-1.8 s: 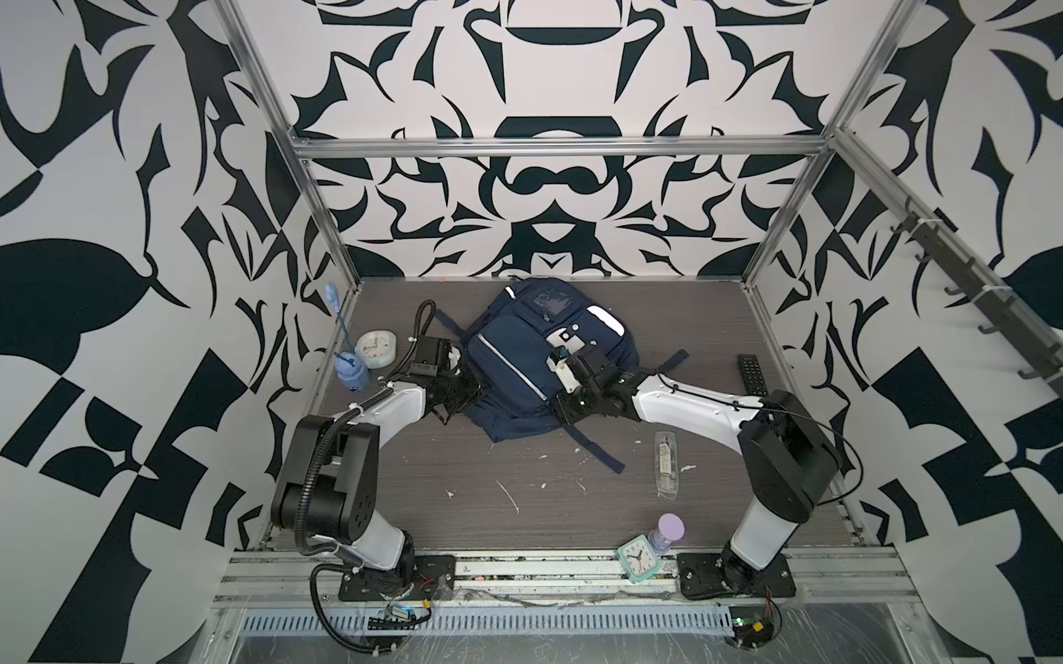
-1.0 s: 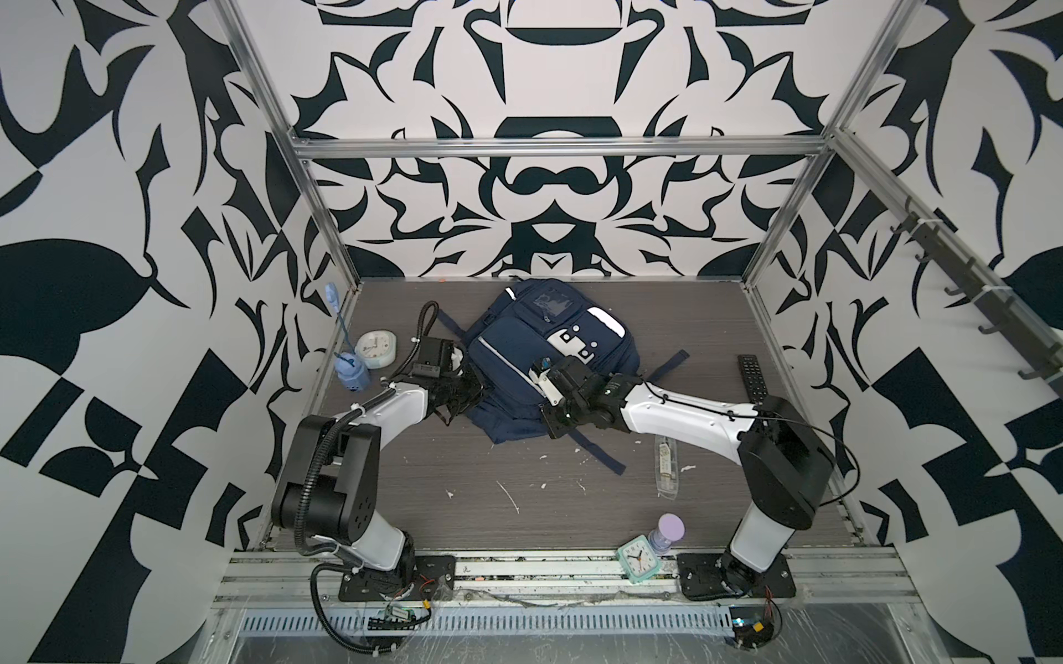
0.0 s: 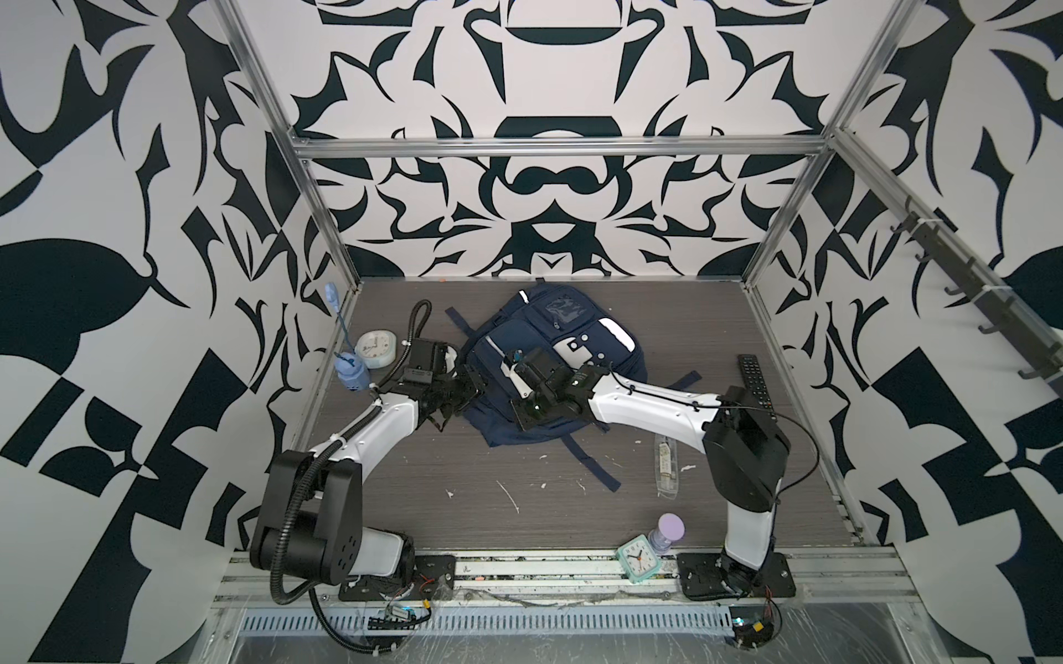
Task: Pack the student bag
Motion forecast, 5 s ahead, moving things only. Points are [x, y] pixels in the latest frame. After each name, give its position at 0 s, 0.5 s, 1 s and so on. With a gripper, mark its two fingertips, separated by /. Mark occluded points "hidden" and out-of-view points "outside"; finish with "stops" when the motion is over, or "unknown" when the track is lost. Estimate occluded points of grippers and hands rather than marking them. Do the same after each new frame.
navy blue backpack: [551, 362] [555, 366] [559, 369] [562, 371] [553, 379] [551, 382] [548, 385] [553, 382] [558, 378] [565, 376] [575, 377]
left gripper: [483, 385]/[480, 393] [487, 365]/[484, 373] [492, 349]/[489, 357] [499, 359]/[495, 368] [486, 383]/[483, 391] [484, 389]/[481, 398] [482, 395]/[479, 404] [492, 397]/[489, 405] [505, 397]/[502, 405] [512, 389]/[509, 397] [510, 370]/[507, 378]
right gripper: [517, 423]/[523, 430] [536, 427]/[543, 434] [551, 430]/[558, 437] [555, 432]/[562, 438] [548, 430]/[555, 437] [532, 422]/[539, 429] [516, 415]/[523, 422] [517, 416]/[524, 423] [522, 420]/[529, 426] [538, 425]/[544, 432] [570, 433]/[576, 440]

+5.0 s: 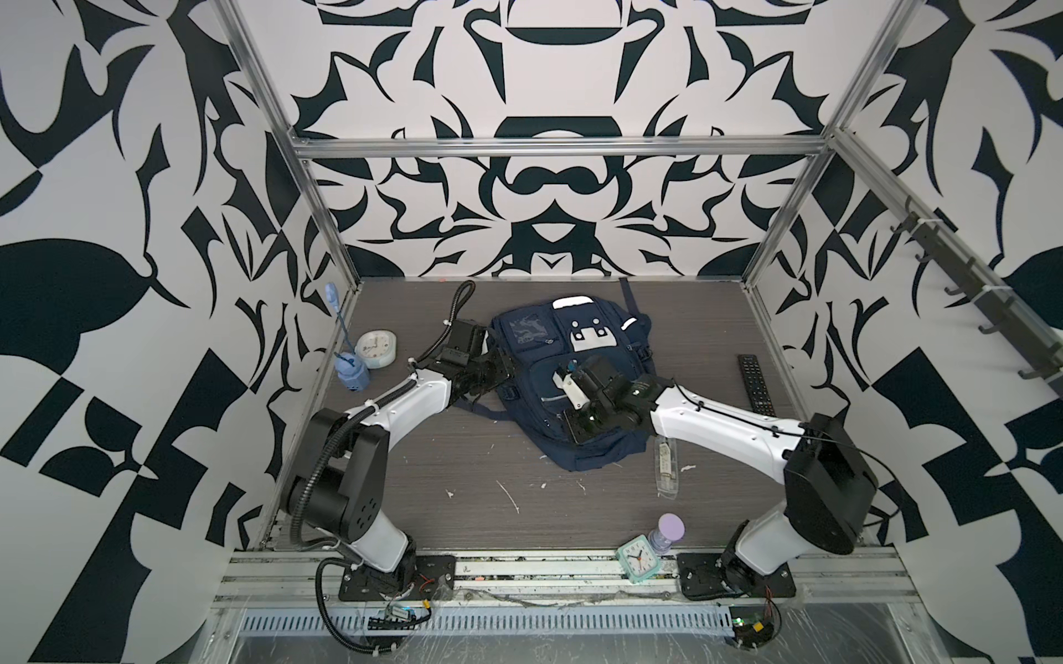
navy blue backpack: [575, 377] [580, 376] [582, 375] [559, 363] [534, 346] [524, 343] [522, 346] stops
left gripper: [510, 370]/[507, 378] [513, 369]/[510, 377] [514, 369]/[511, 378] [499, 376]/[496, 384] [489, 382]/[486, 390] [483, 385]/[480, 393] [478, 387]/[475, 395] [478, 387]/[474, 395] [477, 387]/[474, 395] [509, 397]/[504, 407] [589, 422]/[582, 437]
right gripper: [570, 433]/[576, 440] [562, 432]/[569, 439] [551, 426]/[557, 432] [539, 408]/[546, 415] [541, 393]/[548, 400] [536, 396]/[542, 403] [534, 403]/[541, 410] [553, 403]/[560, 409] [572, 402]/[578, 409] [600, 404]/[608, 412] [643, 409]/[653, 421]

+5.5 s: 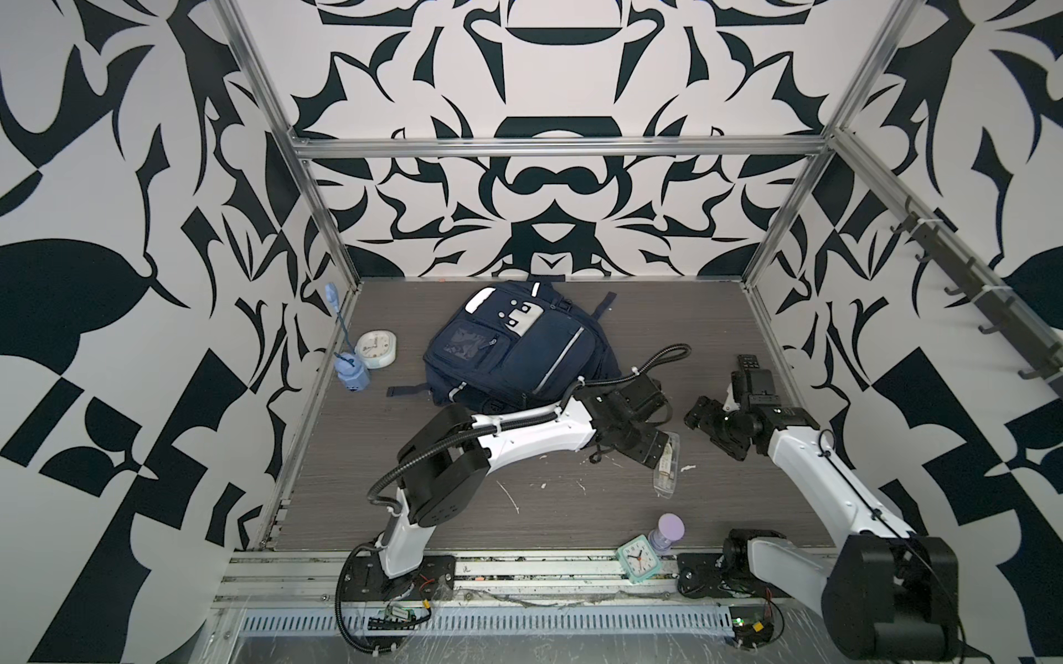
clear plastic pencil case: [666, 463] [666, 463] [666, 463] [666, 463] [666, 463] [666, 463] hidden [651, 427] [643, 421] stops
left gripper: [669, 447]/[659, 466] [681, 463]/[669, 482] [691, 476]/[676, 495] [681, 475]/[664, 490] [686, 478]/[669, 495] [681, 476]/[664, 491] [661, 469]/[648, 481] [652, 447]/[642, 460] [650, 433]/[641, 447] stops
right gripper: [686, 415]/[698, 430] [703, 414]/[717, 435] [718, 413]/[733, 440] [718, 413]/[733, 440] [718, 415]/[733, 442] [718, 415]/[733, 442] [709, 415]/[726, 440] [678, 404]/[695, 429] [652, 400]/[667, 423] [645, 401]/[657, 423] [647, 404]/[655, 421]

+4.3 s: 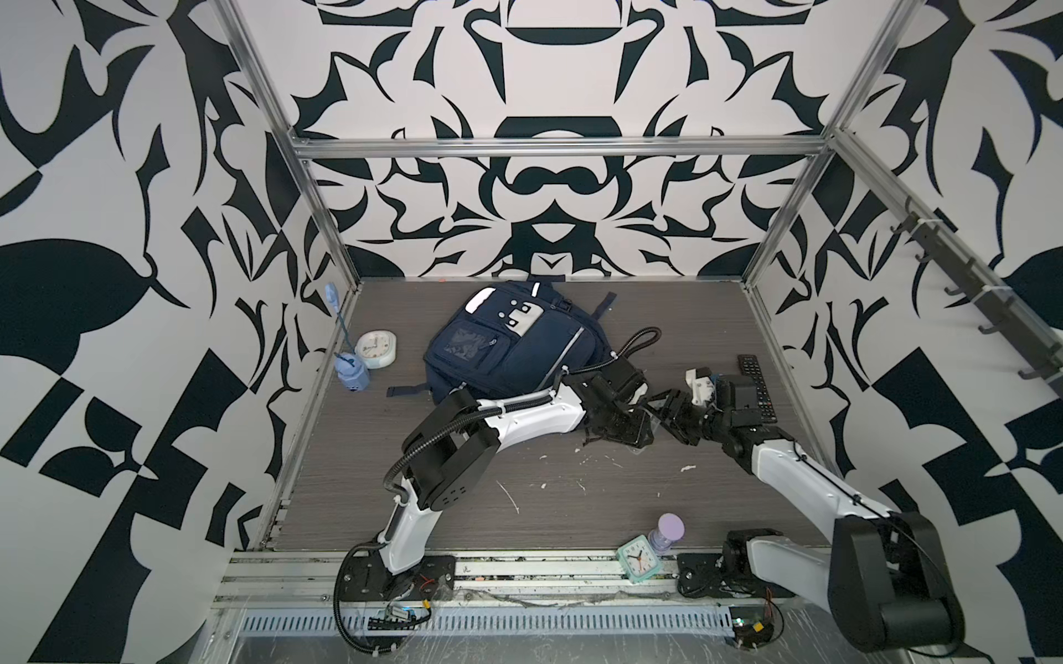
clear plastic pencil case: [640, 418] [641, 415] [642, 412] [639, 407] [634, 405] [626, 406] [608, 396] hidden hidden hidden hidden
left gripper: [649, 432]/[641, 445] [650, 429]/[642, 442] [645, 423]/[637, 436] [619, 409]/[609, 421] [597, 401]/[586, 412] [590, 395]/[580, 404] [577, 381]/[568, 388] [568, 370]/[560, 377] [568, 370]/[559, 376] [569, 368]/[561, 374] [583, 365]/[575, 372]
right gripper: [644, 400]/[658, 423] [646, 403]/[656, 421] [646, 402]/[652, 416] [638, 394]/[645, 405] [633, 392]/[639, 402] [624, 392]/[631, 402] [605, 383]/[612, 392] [583, 361]/[589, 370] [576, 353]/[579, 363] [583, 353]/[587, 363] [602, 374]/[608, 383]

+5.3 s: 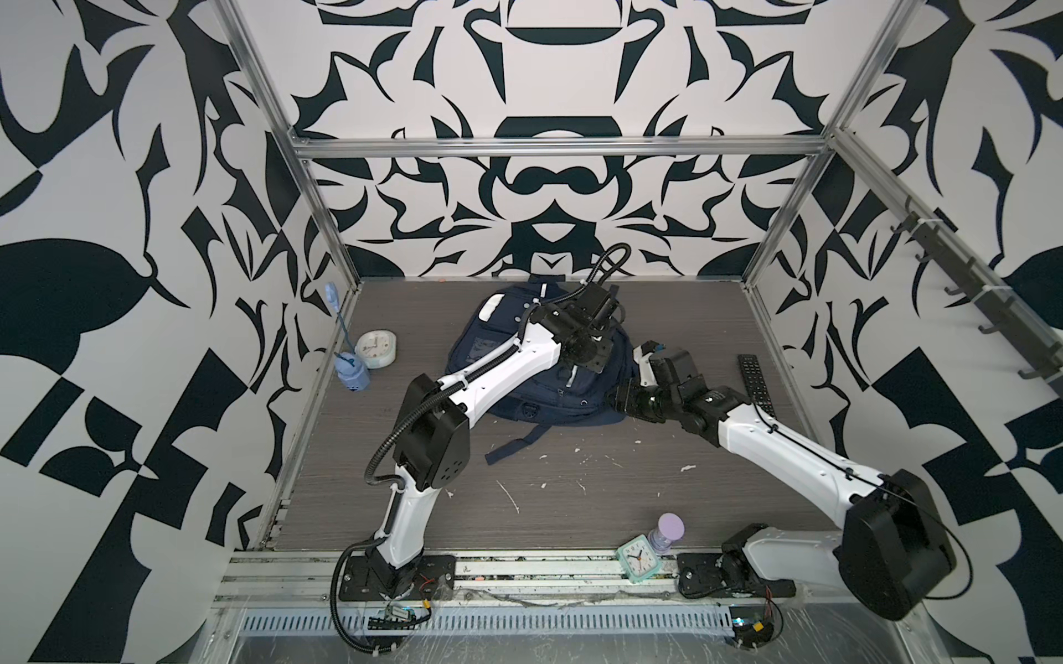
navy blue backpack: [541, 355] [548, 355] [548, 355] [548, 355] [548, 355] [548, 355] [548, 357] [553, 365] [556, 372] stops
left gripper: [598, 362]/[590, 369] [553, 375]/[545, 380] [538, 383]/[531, 390] [540, 383]/[533, 390] [540, 382]/[533, 388] [538, 379]/[532, 385] [536, 378]/[530, 385] [520, 363]/[514, 371] [507, 358]/[501, 366] [513, 393]/[506, 401] [520, 400]/[513, 408]
right gripper: [613, 400]/[620, 408] [580, 417]/[586, 423] [560, 412]/[566, 418] [558, 412]/[565, 418] [561, 412]/[568, 418] [575, 412]/[582, 418] [600, 402]/[606, 408] [569, 418]/[576, 424] [543, 432]/[550, 438] [546, 432]/[553, 438] [553, 432]/[560, 438]

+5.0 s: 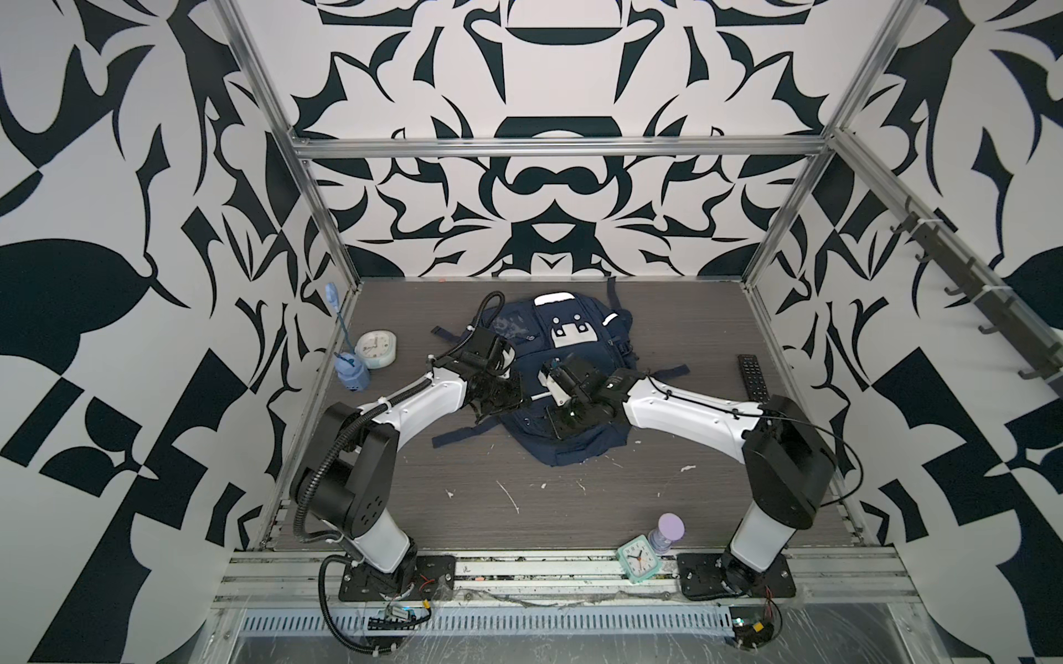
navy blue backpack: [558, 372] [553, 368] [553, 364] [555, 365] [556, 366] [559, 367] [559, 365] [556, 365] [555, 363] [550, 357] [546, 352]
left gripper: [520, 400]/[513, 408] [508, 387]/[501, 395] [504, 370]/[498, 378] [501, 356]/[495, 364] [506, 386]/[499, 394] [513, 388]/[507, 396] [510, 386]/[504, 394] [508, 385]/[501, 393] [508, 385]/[501, 394] [511, 386]/[504, 395] [518, 380]/[512, 388]
right gripper: [553, 432]/[560, 438] [591, 411]/[598, 418] [579, 416]/[585, 423] [543, 423]/[549, 429] [545, 421]/[552, 428] [557, 426]/[564, 432] [583, 419]/[589, 426] [596, 412]/[603, 418] [596, 407]/[603, 413] [593, 394]/[599, 400] [593, 383]/[600, 390]

